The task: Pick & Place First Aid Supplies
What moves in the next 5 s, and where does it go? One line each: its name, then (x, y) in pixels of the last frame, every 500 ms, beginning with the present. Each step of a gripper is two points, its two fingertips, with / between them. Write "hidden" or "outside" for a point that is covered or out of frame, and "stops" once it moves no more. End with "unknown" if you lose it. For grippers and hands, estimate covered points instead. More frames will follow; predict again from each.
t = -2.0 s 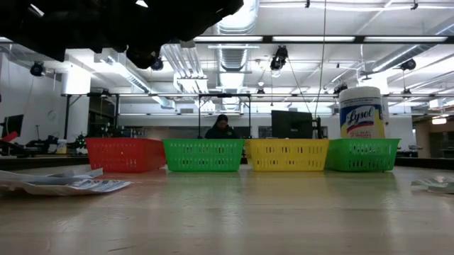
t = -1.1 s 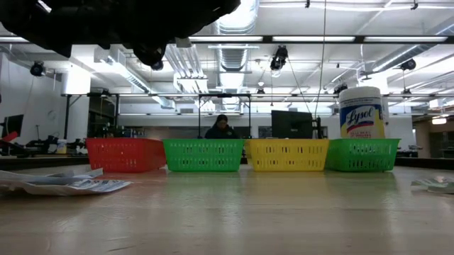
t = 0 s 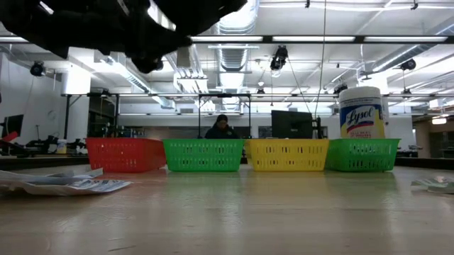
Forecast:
small white first aid packet: (184, 56) (177, 98) (157, 132) hidden hidden hidden hidden hidden hidden hidden hidden
robot's left gripper: (190, 36)/(190, 36) (185, 82)/(185, 82) (168, 118)/(168, 118) (149, 132)/(149, 132) (140, 139)/(140, 139) (142, 152)/(142, 152) (141, 151)/(146, 150) (161, 125)/(168, 119) (162, 78)/(165, 68) (158, 37)/(152, 25) (150, 44)/(143, 33)
robot's right gripper: (179, 34)/(189, 29) (253, 63)/(260, 56) (306, 65)/(306, 57) (323, 35)/(323, 30) (327, 19)/(327, 17) (329, 18)/(329, 16) (329, 18)/(329, 16) (349, 24)/(348, 23) (446, 69)/(441, 66) outside (444, 76)/(438, 77)

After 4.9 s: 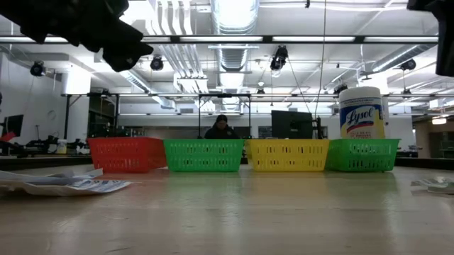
small white first aid packet: (445, 182) (445, 182) (445, 182) (445, 182) (445, 182) (447, 181) (448, 181) (449, 179) (417, 137) (336, 35) hidden
robot's left gripper: (151, 44)/(144, 33) (151, 44)/(143, 33) (151, 44)/(143, 33) (151, 44)/(143, 33) (151, 44)/(143, 34) (151, 44)/(143, 34) (151, 44)/(143, 34) (151, 45)/(143, 34) (151, 45)/(143, 34) (153, 48)/(146, 37) (172, 28)/(162, 14)
robot's right gripper: (453, 76)/(447, 75) outside outside outside outside outside outside outside (450, 161)/(450, 161) (347, 45)/(347, 45) outside

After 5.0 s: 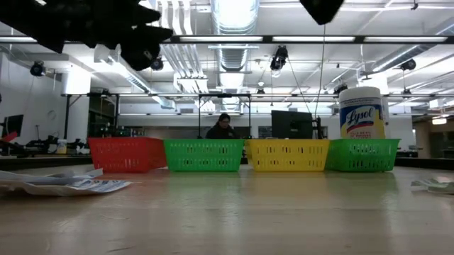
small white first aid packet: hidden hidden hidden hidden hidden hidden hidden hidden hidden (204, 31) (160, 176)
robot's left gripper: (172, 28)/(162, 14) outside outside outside outside outside outside outside outside outside outside

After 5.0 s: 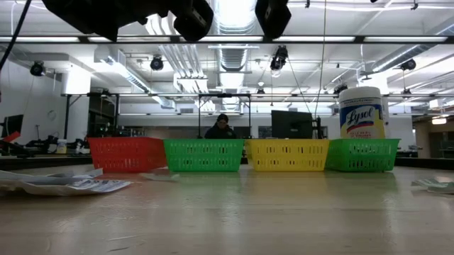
small white first aid packet: (160, 176) (160, 176) (160, 176) (160, 176) (160, 176) (158, 175) (167, 161) (166, 102) (146, 96) (133, 133) hidden
robot's left gripper: outside (181, 82)/(181, 82) (175, 109)/(167, 101) (184, 150)/(172, 147) (180, 174)/(169, 176) (180, 172)/(174, 174) (184, 159)/(184, 159) (182, 96)/(182, 96) (157, 90)/(157, 90) (145, 128)/(145, 128) (143, 141)/(143, 141)
robot's right gripper: outside outside/(234, 4) (242, 3)/(239, 15) stops

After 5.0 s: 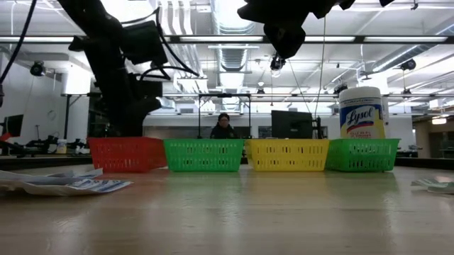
robot's left gripper: (143, 141)/(143, 141) (142, 142)/(147, 143) (161, 95)/(166, 91) (166, 35)/(163, 27) (154, 19)/(146, 8) (133, 22)/(124, 11) stops
robot's right gripper: (241, 1)/(238, 13) outside/(238, 14) (322, 43)/(315, 55) (451, 75)/(437, 86) outside outside (447, 134)/(426, 142) outside/(441, 199) (449, 165)/(431, 167) (440, 194)/(428, 193) (434, 193)/(434, 193)

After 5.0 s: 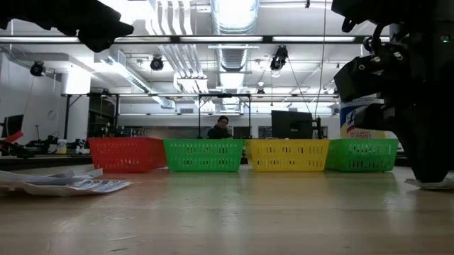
small white first aid packet: (429, 183) (413, 165) (300, 95) (219, 25) (208, 10) (204, 6) hidden hidden hidden hidden hidden
robot's left gripper: (131, 24)/(121, 12) (131, 24)/(121, 12) (132, 22)/(120, 8) (155, 9)/outside (180, 7)/outside (198, 5)/outside (194, 9)/(193, 0) (198, 11)/(196, 2) (198, 12)/(197, 5) (198, 2)/(198, 2) (197, 9)/(197, 9)
robot's right gripper: (434, 193)/(434, 193) (420, 173)/(420, 173) (318, 104)/(318, 104) (230, 21)/(230, 21) (221, 12)/(221, 12) (211, 10)/(211, 10) (212, 7)/(212, 7) (209, 5)/(209, 5) (205, 3)/(205, 3) (205, 4)/(205, 4) (202, 8)/(204, 8)

